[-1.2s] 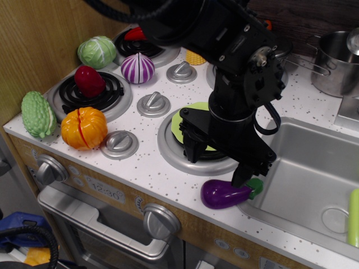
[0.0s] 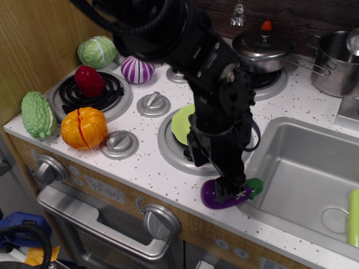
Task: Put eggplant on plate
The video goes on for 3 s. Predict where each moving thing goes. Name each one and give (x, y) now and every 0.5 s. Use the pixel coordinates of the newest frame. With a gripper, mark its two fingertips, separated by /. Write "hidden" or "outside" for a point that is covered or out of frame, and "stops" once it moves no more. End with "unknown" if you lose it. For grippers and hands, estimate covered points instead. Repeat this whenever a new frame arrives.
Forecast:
purple toy eggplant: (229, 193) (228, 191) (228, 189) (215, 185) (208, 149) (204, 115) (204, 123)
black robot gripper: (200, 166)/(223, 202) (206, 174)/(225, 207) (213, 183)/(228, 211) (205, 178)/(216, 205) (198, 142)/(206, 166) (195, 110)/(199, 130) (192, 117)/(197, 134)

